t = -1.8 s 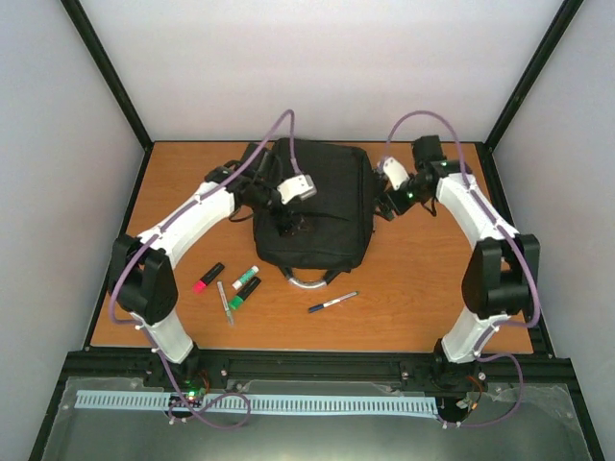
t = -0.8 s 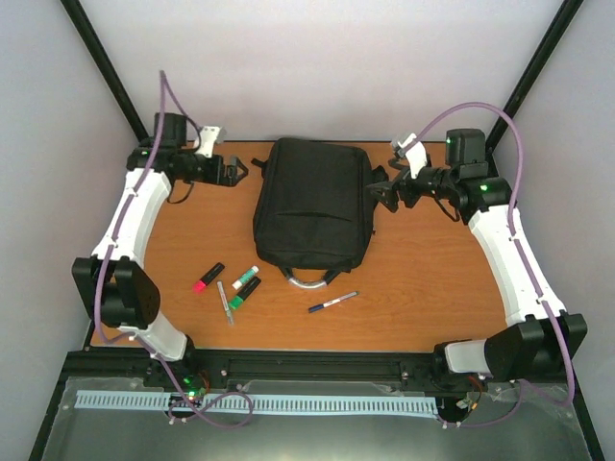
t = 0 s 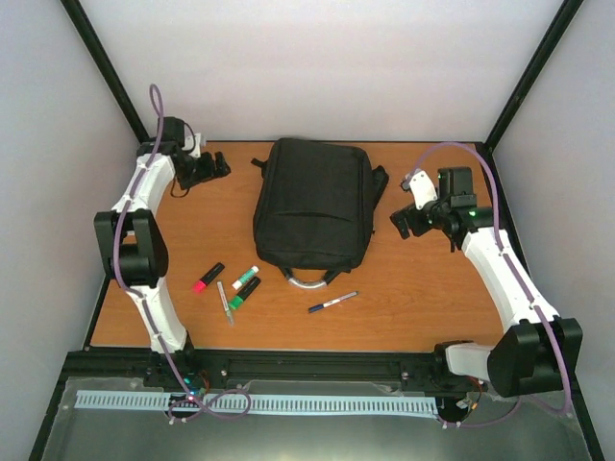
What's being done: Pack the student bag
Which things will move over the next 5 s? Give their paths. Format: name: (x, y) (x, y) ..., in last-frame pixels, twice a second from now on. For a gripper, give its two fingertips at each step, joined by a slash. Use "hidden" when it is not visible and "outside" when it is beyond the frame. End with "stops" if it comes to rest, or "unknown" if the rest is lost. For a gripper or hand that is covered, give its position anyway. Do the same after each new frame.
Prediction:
black backpack: (313, 206) (314, 206) (315, 206) (350, 222) (351, 222) (351, 222) (356, 219) (364, 214) stops
robot's left gripper: (203, 180)/(231, 171) (245, 173)/(268, 165) (275, 166)/(293, 167) (323, 160)/(343, 172) (295, 132)/(313, 146) (282, 233)/(289, 243) (281, 251)/(286, 256) (288, 210)/(297, 216) (279, 224)/(289, 233) (300, 275)/(305, 289) (308, 303)/(312, 319)
robot's right gripper: (392, 219)/(423, 200) (388, 228)/(416, 207) (386, 238)/(410, 218) (386, 239)/(409, 221) (385, 237)/(404, 220) (357, 234)/(372, 215) (355, 233)/(371, 215) (359, 236)/(375, 217) (364, 242)/(382, 221) (369, 246)/(392, 225) (384, 245)/(412, 226)

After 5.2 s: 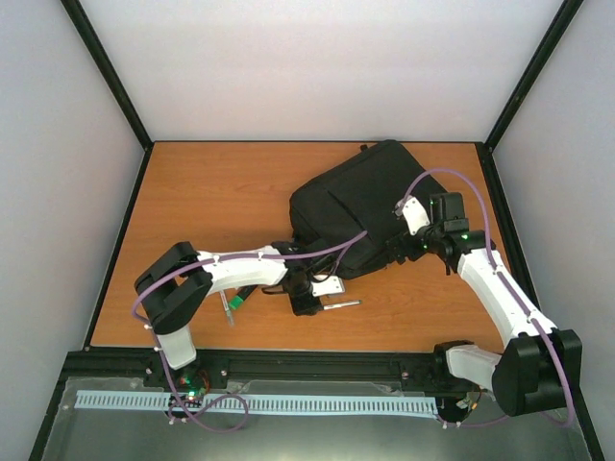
black backpack: (367, 211) (367, 211) (367, 211) (367, 211) (367, 211) (367, 211) (367, 211) (367, 211) (367, 211) (363, 216) (357, 222)
white pen with blue cap: (334, 306) (320, 303) (285, 301) (283, 300) (287, 292) (286, 285) (284, 279) (296, 260) (310, 246) (324, 234) (329, 232)
robot's left gripper: (310, 302)/(314, 315) (314, 302)/(316, 307) (266, 303)/(267, 307) (265, 295)/(268, 306) (278, 289)/(281, 297) (279, 291)/(280, 295) (276, 282)/(278, 285) (285, 267)/(287, 269) (299, 255)/(301, 257) (315, 243)/(317, 245) (326, 230)/(328, 232)
robot's right gripper: (387, 244)/(415, 225) (388, 243)/(416, 225) (384, 228)/(412, 210) (380, 226)/(407, 208) (380, 225)/(407, 207) (383, 221)/(407, 204) (354, 217)/(371, 199) (350, 211)/(364, 196) (356, 205)/(356, 204) (355, 204)/(355, 204) (350, 215)/(350, 215)

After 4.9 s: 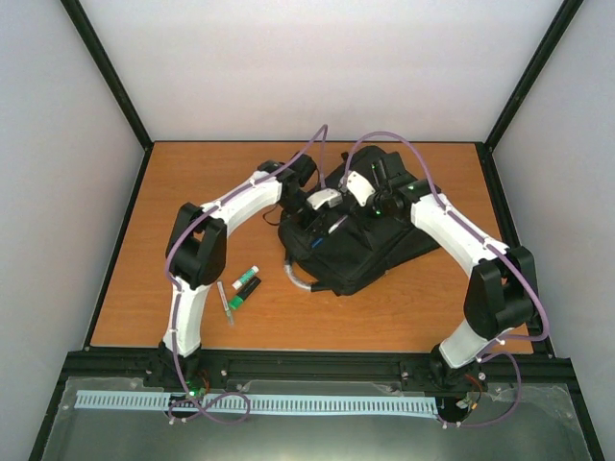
white pen with blue cap: (330, 231) (326, 235) (326, 236) (326, 236) (328, 228) (335, 220) (345, 213) (347, 215) (353, 215) stops
robot's left gripper: (324, 235)/(326, 236) (321, 225)/(330, 232) (298, 245)/(307, 254) (305, 252)/(312, 258) (316, 243)/(319, 245) (330, 227)/(333, 228) (332, 220)/(337, 222) (324, 232)/(324, 232) (335, 226)/(335, 226) (329, 227)/(331, 228) (288, 216)/(303, 228)
robot's right gripper: (351, 213)/(351, 213) (348, 217)/(349, 217) (348, 219)/(348, 219) (347, 219)/(348, 219) (348, 219)/(348, 219) (348, 216)/(348, 215) (348, 215)/(349, 215) (348, 218)/(348, 218) (348, 219)/(348, 219) (349, 221)/(349, 220) (347, 225)/(348, 225)

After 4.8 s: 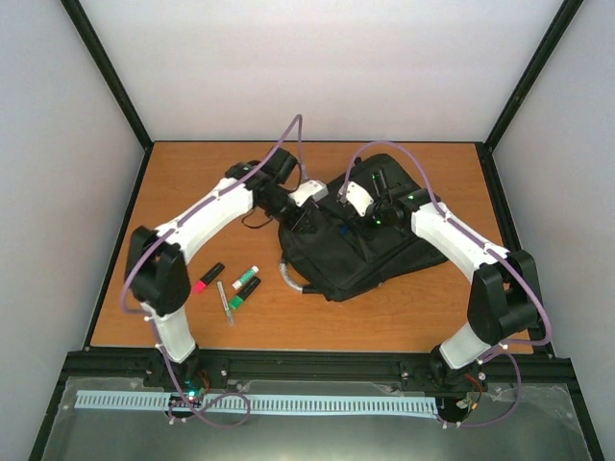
robot's left gripper: (312, 228)/(315, 230) (265, 210)/(294, 222) (239, 229)/(269, 244) (227, 269)/(246, 288) (207, 251)/(235, 268) (195, 238)/(218, 243) (191, 265)/(209, 275) (188, 275)/(204, 285) (187, 288)/(200, 296) stops
robot's right gripper: (348, 223)/(349, 223) (340, 243)/(346, 234) (340, 235)/(350, 222) (338, 236)/(351, 216) (339, 238)/(352, 215) (338, 240)/(352, 216) (338, 241)/(352, 217) (340, 246)/(353, 222) stops

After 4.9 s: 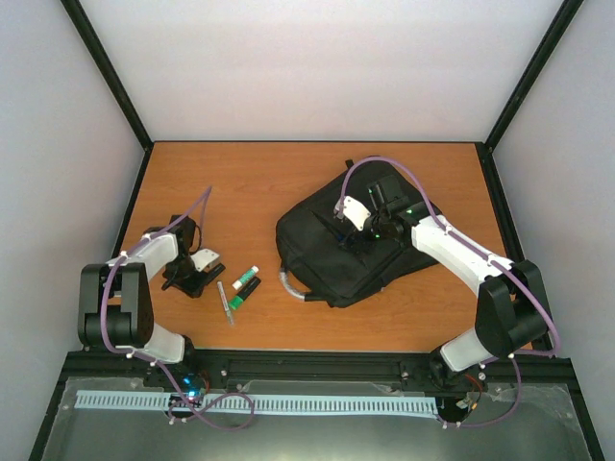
black highlighter with pink cap: (210, 277) (228, 261) (245, 245) (266, 237) (292, 240) (309, 231) (319, 229) (323, 229) (324, 227) (336, 215) hidden
robot's left gripper: (189, 289)/(199, 295) (193, 289)/(200, 293) (216, 241)/(223, 245) (248, 257)/(253, 262) (274, 255)/(278, 260) (297, 244)/(302, 247) (307, 235)/(315, 240) (295, 242)/(300, 246) (306, 247)/(306, 247) (320, 230)/(321, 230) (317, 233)/(319, 233)
robot's right gripper: (340, 247)/(354, 223) (341, 246)/(356, 222) (342, 229)/(359, 208) (335, 232)/(350, 210) (341, 221)/(343, 217) (339, 220)/(340, 219) (339, 220)/(339, 219) (338, 221)/(339, 221) (338, 222)/(339, 221) (340, 220)/(340, 220) (333, 224)/(343, 208)

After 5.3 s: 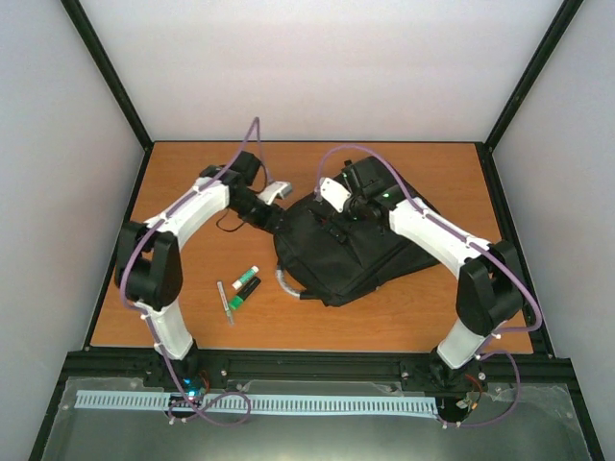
robot's left gripper: (283, 229)/(292, 232) (277, 230)/(290, 233) (286, 232)/(286, 232) (286, 228)/(286, 228) (277, 227)/(290, 230) (287, 230)/(287, 230) (282, 218)/(286, 220) (251, 210)/(277, 224) (214, 235)/(246, 246) (208, 255)/(225, 254) (209, 290)/(224, 285)
robot's right gripper: (324, 228)/(341, 198) (324, 220)/(344, 190) (330, 224)/(349, 195) (335, 244)/(352, 213) (344, 227)/(364, 203) (339, 235)/(360, 207) (335, 236)/(355, 208) (334, 234)/(354, 205) (336, 240)/(355, 211) stops

